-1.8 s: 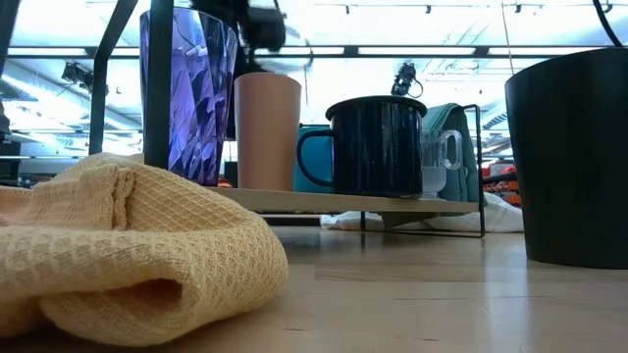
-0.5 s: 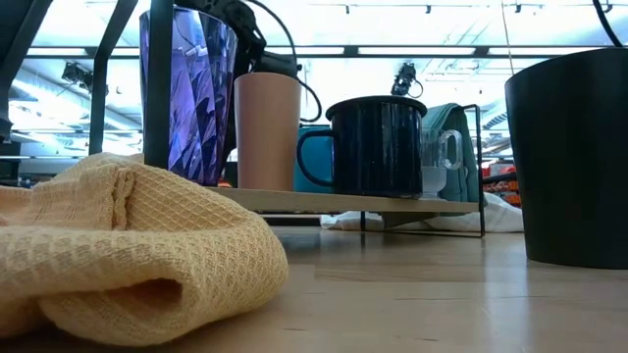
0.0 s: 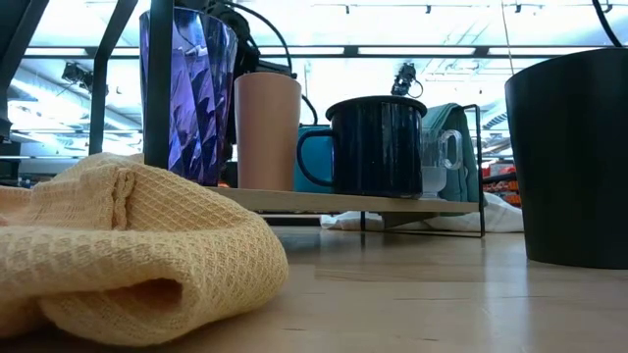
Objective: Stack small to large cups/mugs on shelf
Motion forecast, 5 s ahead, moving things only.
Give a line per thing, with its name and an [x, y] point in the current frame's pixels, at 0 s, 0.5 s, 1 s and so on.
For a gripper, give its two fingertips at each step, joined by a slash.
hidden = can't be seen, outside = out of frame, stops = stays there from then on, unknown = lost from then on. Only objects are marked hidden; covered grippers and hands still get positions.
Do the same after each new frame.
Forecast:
orange faceted translucent cup: [209, 204] [209, 204] hidden hidden [202, 140] [229, 44] hidden [326, 0] [339, 6] [335, 2] [418, 0]
robot's left gripper: [213, 185]/[211, 192] [222, 187]/[220, 193] [217, 192]/[216, 193] [213, 188]/[212, 188] [208, 157]/[208, 157] [246, 46]/[246, 46] outside outside outside outside outside

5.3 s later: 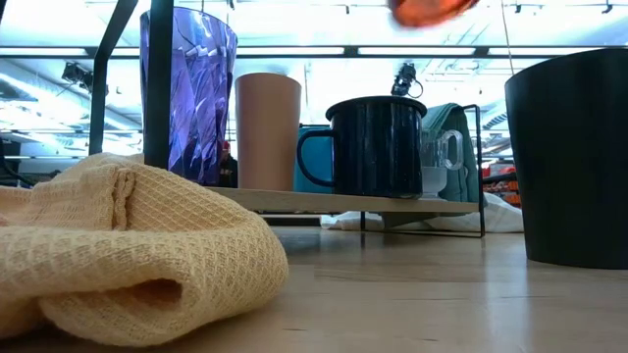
orange faceted translucent cup: [442, 0] [352, 2] [336, 51] [340, 54] [335, 55] [321, 53] [317, 59] [318, 72] [313, 80] [307, 82] [310, 106]
robot's left gripper: outside outside [311, 26]/[312, 25] [310, 26]/[312, 25] [300, 32]/[302, 31] [284, 24]/[286, 23] [279, 36]/[281, 35] [276, 35]/[278, 35] [273, 52]/[275, 52] [268, 54]/[270, 53] [269, 73]/[271, 73]

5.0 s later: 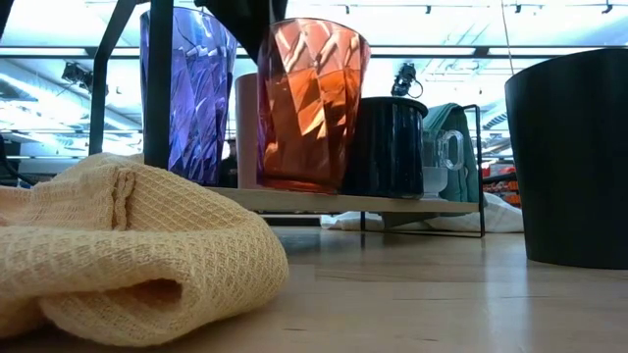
robot's left gripper: [269, 73]/[271, 73] [263, 74]/[265, 74] [262, 75]/[266, 74] [258, 75]/[273, 73] [252, 75]/[277, 72] [255, 76]/[276, 74] [268, 61]/[287, 58] outside outside outside outside

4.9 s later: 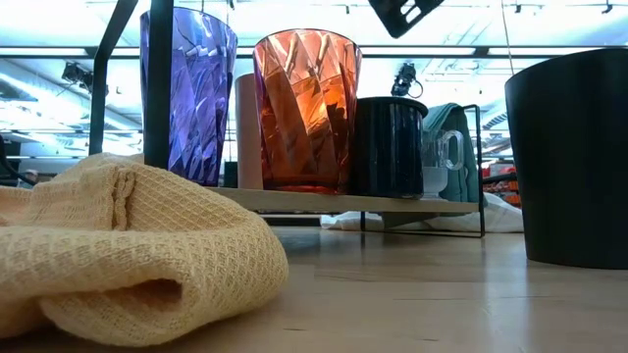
large black cup: [587, 158] [587, 158] [587, 158] [587, 158] [587, 158] [587, 158] [587, 158] [587, 158] [563, 156] [508, 122] [394, 0]
robot's right gripper: outside [367, 9]/[355, 22] [353, 28]/[345, 38] [348, 35]/[340, 44] [347, 14]/[339, 26] outside/[545, 10] [625, 25]/[552, 54] [624, 18]/[554, 48] outside/[559, 88] [557, 87]/[553, 88] outside

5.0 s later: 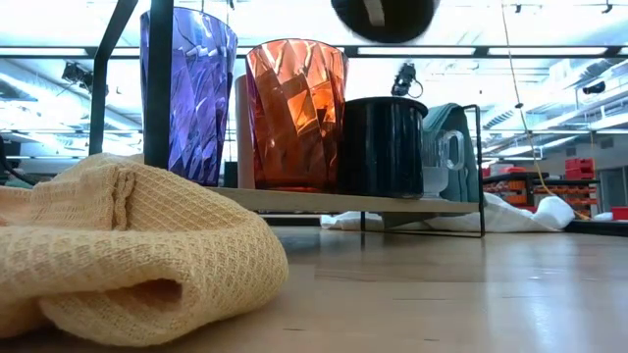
large black cup: [394, 0] [339, 0] [316, 6] [296, 14] [277, 22] [262, 40] [247, 59] [235, 75] [234, 78] [232, 80] [227, 82]
robot's right gripper: outside outside outside outside outside outside outside [274, 5]/[274, 5] [268, 17]/[268, 17] [271, 17]/[264, 20] [269, 23]/[252, 29]

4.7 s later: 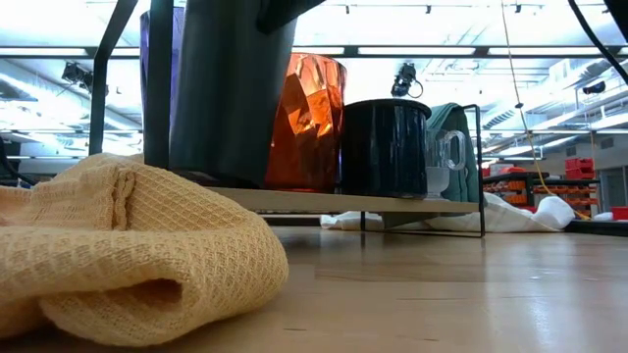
large black cup: [232, 81] [223, 83] [215, 85] [211, 86] stops
robot's right gripper: [271, 24]/[259, 28] [251, 10]/[234, 16] [251, 16]/[234, 21] [258, 8]/[241, 14] outside/[237, 4] outside outside outside outside outside outside

